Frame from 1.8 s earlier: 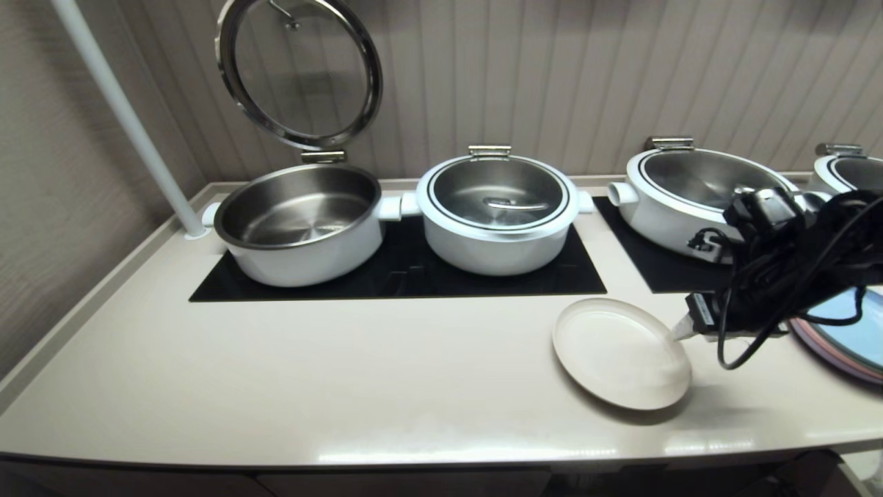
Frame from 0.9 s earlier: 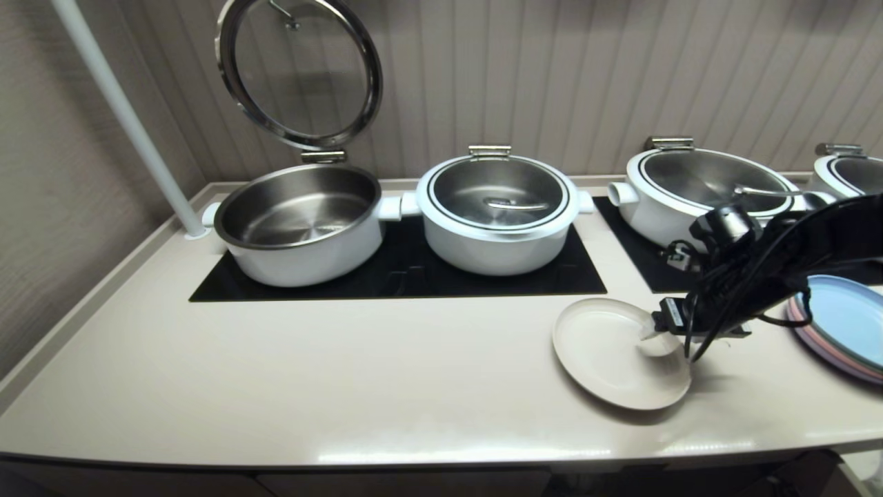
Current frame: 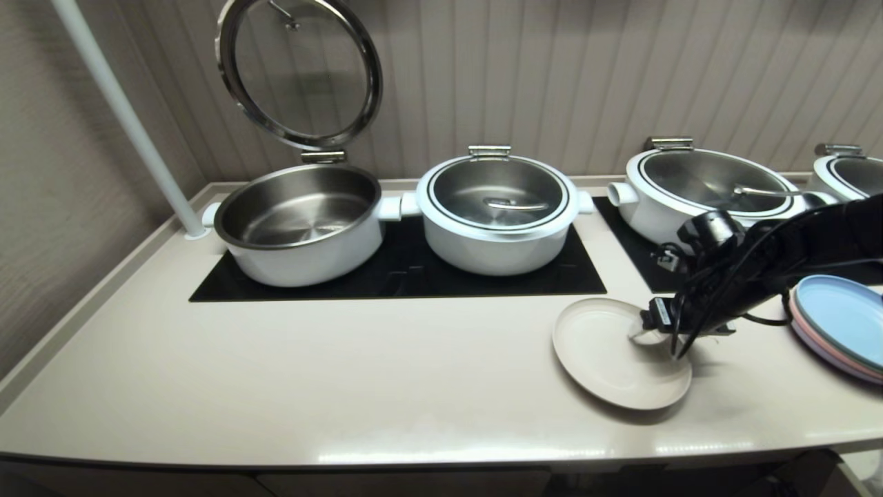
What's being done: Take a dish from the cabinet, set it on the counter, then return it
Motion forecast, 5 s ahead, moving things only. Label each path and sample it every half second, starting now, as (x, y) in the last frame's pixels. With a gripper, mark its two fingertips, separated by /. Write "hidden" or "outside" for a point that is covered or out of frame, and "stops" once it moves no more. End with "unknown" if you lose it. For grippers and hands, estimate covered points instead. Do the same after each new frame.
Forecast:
cream plate: (621, 353) (621, 353) (615, 339) (611, 329) (607, 331) (606, 333) (609, 333) (619, 341) (627, 345) (636, 349) (647, 368)
robot's right gripper: (632, 339)/(688, 339) (640, 339)/(679, 339) (656, 340)/(663, 340) (654, 338)/(661, 338) (655, 333)/(661, 333) (659, 326)/(663, 326) (668, 330)/(672, 330) (683, 340)/(687, 341) (699, 355)/(703, 356) (707, 353)/(711, 355) (721, 374)/(726, 376)

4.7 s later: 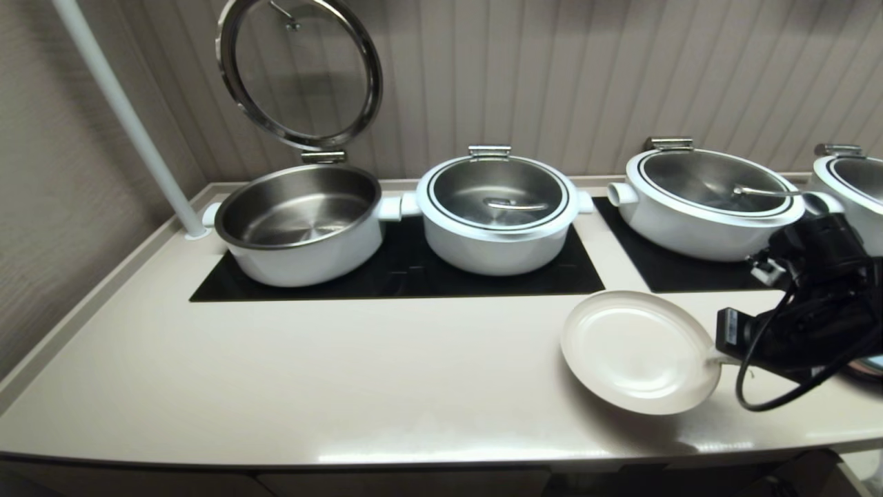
cream plate: (640, 352) (652, 377) (680, 428) (693, 451) (706, 475) (718, 496) stops
robot's right gripper: (713, 360)/(717, 361) (729, 384)/(734, 385) (769, 434)/(774, 436) outside outside outside outside outside outside outside outside

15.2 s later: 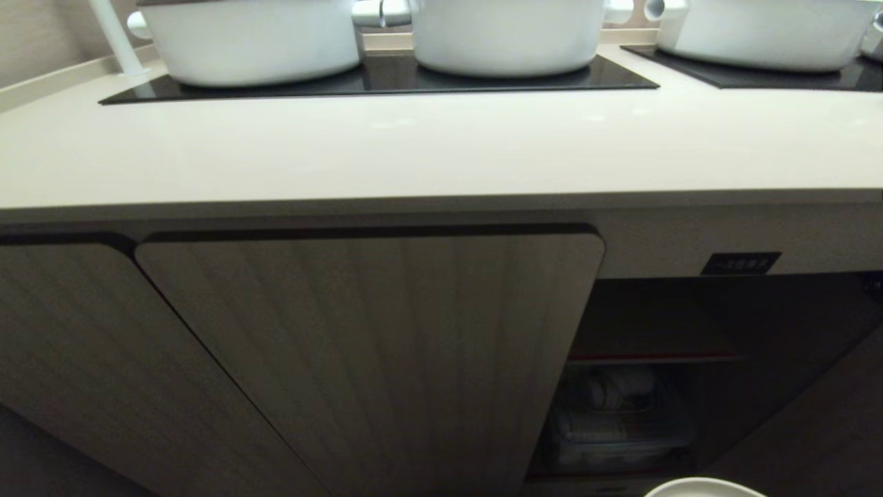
cream plate: (720, 496) (720, 496) (720, 496) (720, 496) (720, 496) (719, 496) (715, 496) (709, 496) (702, 492) (701, 474) (701, 456)

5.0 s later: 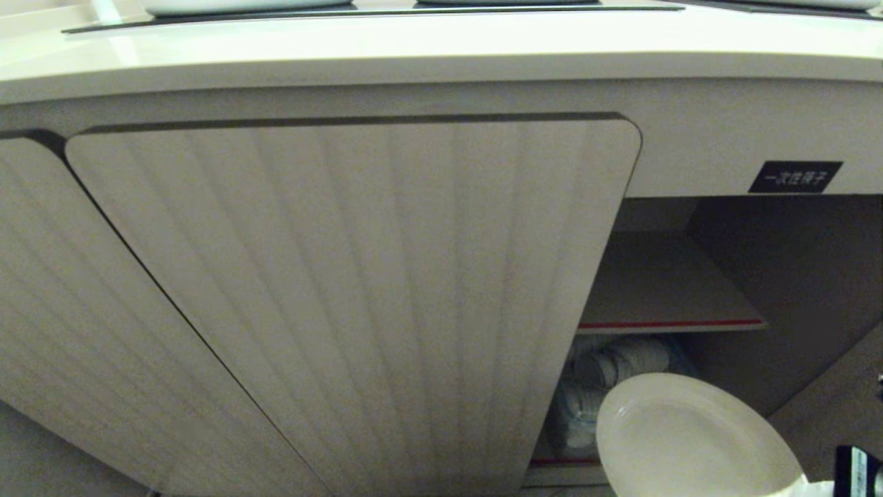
cream plate: (701, 456) (697, 426) (691, 408) (684, 386) (677, 362) (670, 344) (663, 326) (657, 311) (653, 299) (649, 286) (650, 276)
robot's right gripper: outside (789, 467)/(794, 470) (778, 444)/(783, 448) (766, 423)/(771, 427) (751, 400)/(755, 403) (737, 383)/(740, 386) (726, 365)/(729, 369) (713, 349)/(716, 353) (702, 337)/(704, 340) (698, 328)/(701, 331) (695, 315)/(697, 318)

